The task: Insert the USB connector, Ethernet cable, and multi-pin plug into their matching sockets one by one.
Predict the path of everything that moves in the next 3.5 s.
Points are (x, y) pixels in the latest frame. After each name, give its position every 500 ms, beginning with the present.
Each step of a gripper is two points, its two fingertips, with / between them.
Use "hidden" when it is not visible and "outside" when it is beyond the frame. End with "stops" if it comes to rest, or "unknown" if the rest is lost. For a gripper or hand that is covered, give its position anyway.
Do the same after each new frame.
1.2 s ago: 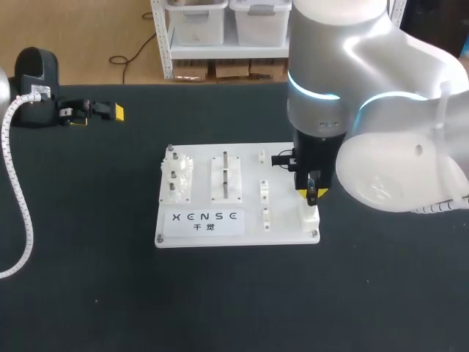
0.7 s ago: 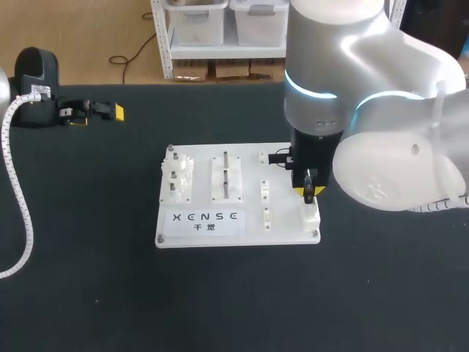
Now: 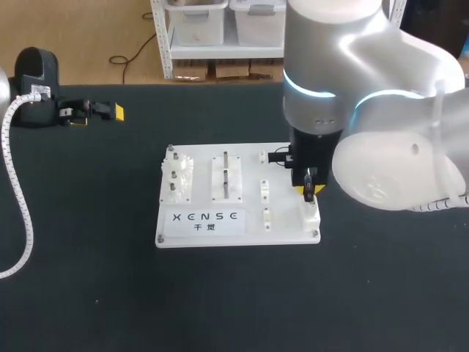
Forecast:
black USB connector: (309, 189) (310, 187) (311, 187) (315, 191) (319, 196) stops
robot's right gripper: (305, 191)/(314, 190) (306, 187)/(315, 187) (307, 188)/(316, 187) (307, 190)/(316, 189) (316, 197)/(325, 197) (310, 195)/(319, 195) (310, 195)/(319, 196) (312, 199)/(321, 199)

